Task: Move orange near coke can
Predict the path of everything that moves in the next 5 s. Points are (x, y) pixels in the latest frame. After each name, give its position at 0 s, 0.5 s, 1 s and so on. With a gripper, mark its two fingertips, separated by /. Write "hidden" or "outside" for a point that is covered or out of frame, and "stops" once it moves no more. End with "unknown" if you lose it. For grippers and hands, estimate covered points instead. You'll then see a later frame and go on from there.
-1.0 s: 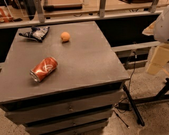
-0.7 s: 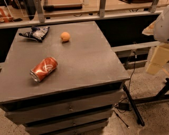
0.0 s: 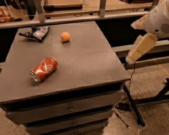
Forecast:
robot gripper: (128, 61)/(131, 25) (101, 47)/(109, 20) (76, 40)/(88, 20) (75, 46)/(87, 28) (74, 48)/(86, 30) (73, 46)/(83, 27) (71, 44)/(80, 25) (69, 45)/(79, 27) (65, 46)/(77, 29) (62, 45)/(73, 29) (62, 43)/(71, 30)

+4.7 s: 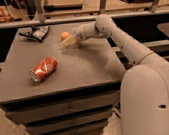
orange fruit: (65, 37) (67, 36) (68, 35) (68, 35) (66, 39) (66, 44) (66, 51) (65, 57) (65, 61) stops
robot gripper: (61, 45)/(72, 29) (62, 43)/(70, 30) (63, 40)/(69, 31) (63, 40)/(67, 33) (62, 44)/(66, 37) (61, 49)/(65, 41) (60, 57)/(65, 49) (60, 64)/(65, 56) (59, 67)/(64, 59) stops

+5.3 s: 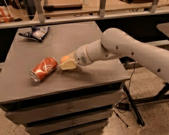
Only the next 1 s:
robot gripper: (60, 67)/(65, 59) (59, 70)/(68, 55) (60, 73)/(74, 51)

